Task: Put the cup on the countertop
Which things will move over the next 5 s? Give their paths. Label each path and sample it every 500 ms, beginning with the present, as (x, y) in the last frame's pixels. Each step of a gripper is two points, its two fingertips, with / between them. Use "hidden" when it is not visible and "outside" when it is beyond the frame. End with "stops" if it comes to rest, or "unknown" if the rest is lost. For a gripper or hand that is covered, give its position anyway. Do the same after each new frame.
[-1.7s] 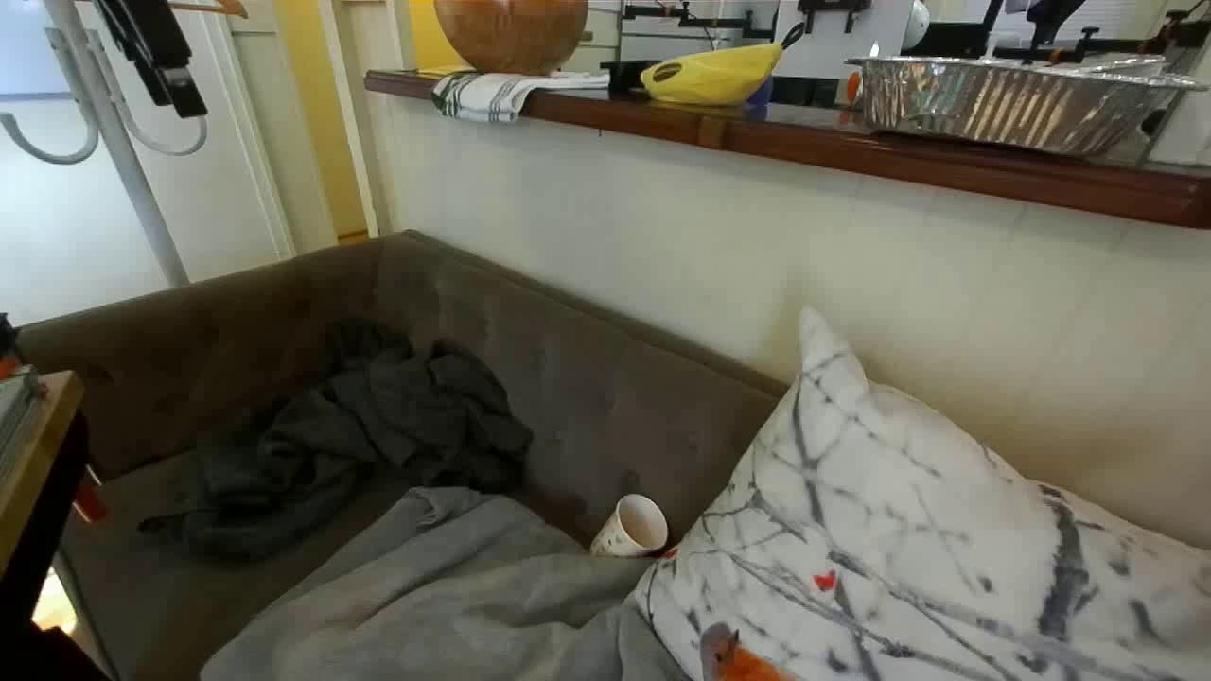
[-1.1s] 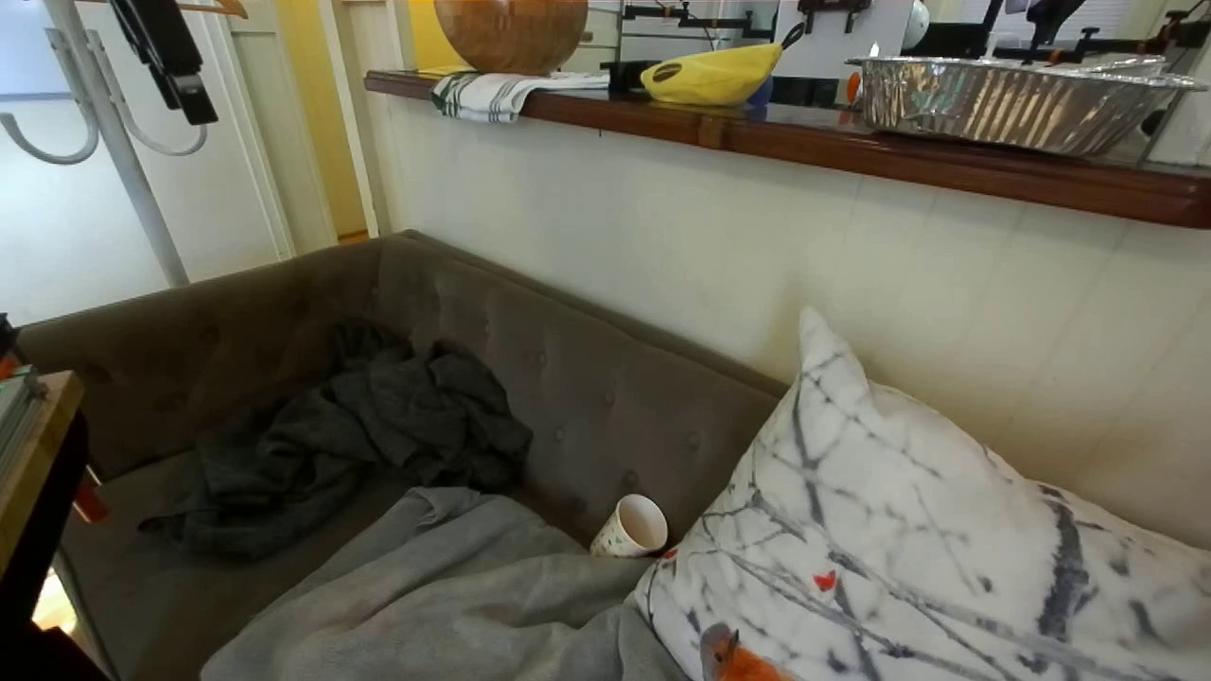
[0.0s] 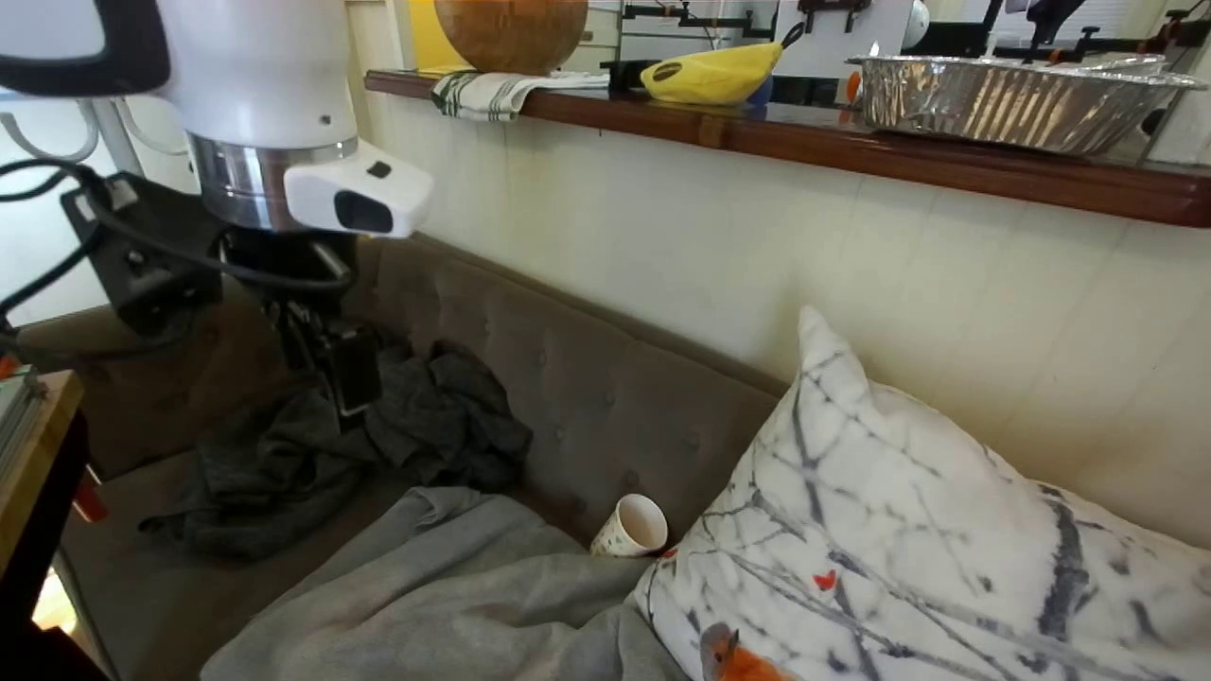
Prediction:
gripper: (353, 425)/(307, 370) (363, 445)/(318, 388) (537, 500)/(470, 442) (637, 448)/(567, 409) (627, 469)/(564, 430) (637, 503)/(579, 461) (641, 505)/(590, 466) (639, 509)/(589, 470) (620, 515)/(573, 478) (630, 535)/(581, 501) (641, 535)/(591, 504)

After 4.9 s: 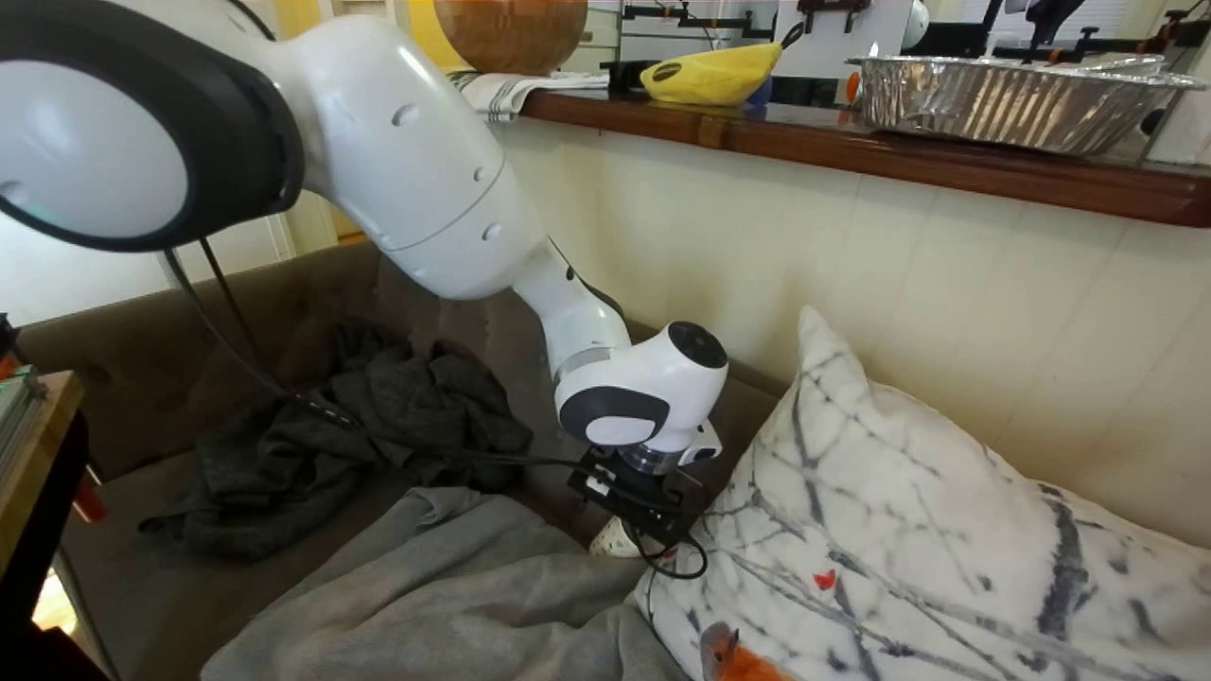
patterned paper cup: (628, 528) (625, 524) (621, 520) (629, 500) (667, 410) (663, 326) (661, 295) (662, 283) (742, 104) (809, 19) (863, 4)
gripper: (641, 534)/(590, 504) (627, 526)/(597, 508) (612, 512)/(608, 510) (618, 483)/(616, 482) (658, 374)/(656, 374) (645, 296)/(642, 296) (638, 257)/(635, 257) (637, 254)/(634, 254) (705, 80)/(701, 82) outside outside

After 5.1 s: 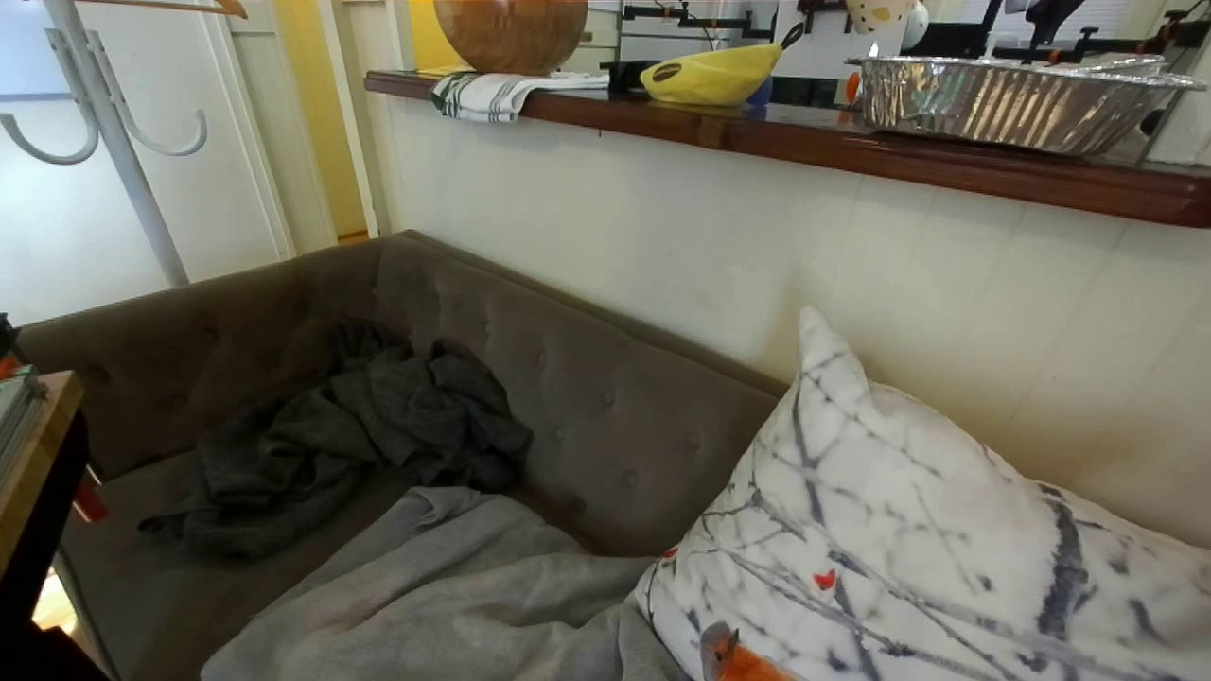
patterned paper cup: (878, 0) (810, 5) (789, 14) (772, 4) (746, 26) (723, 49) (725, 55) (740, 60) (761, 62) (780, 64) (791, 63)
gripper: outside outside outside outside outside (705, 12)/(702, 12) (708, 18)/(705, 19) (719, 27)/(716, 28) (739, 22)/(737, 23) (761, 34)/(758, 35) (770, 37)/(768, 38)

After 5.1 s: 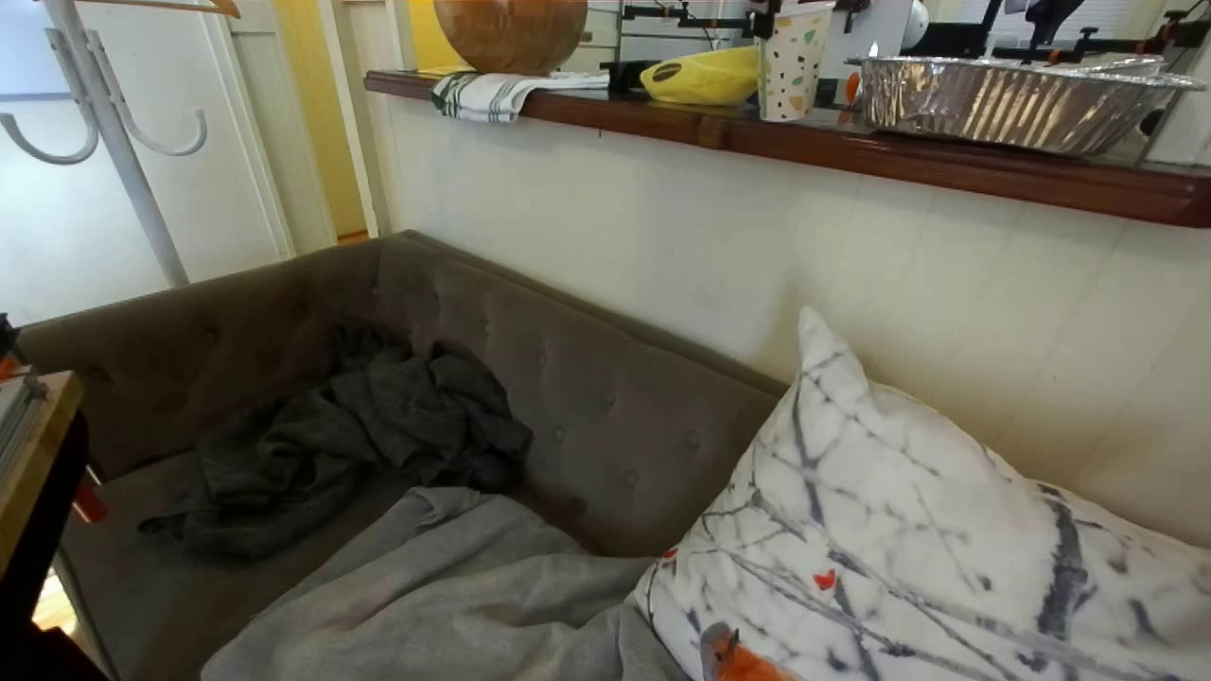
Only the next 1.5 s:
gripper: (771, 37)/(769, 38) (784, 33)/(756, 48) outside/(768, 13) outside

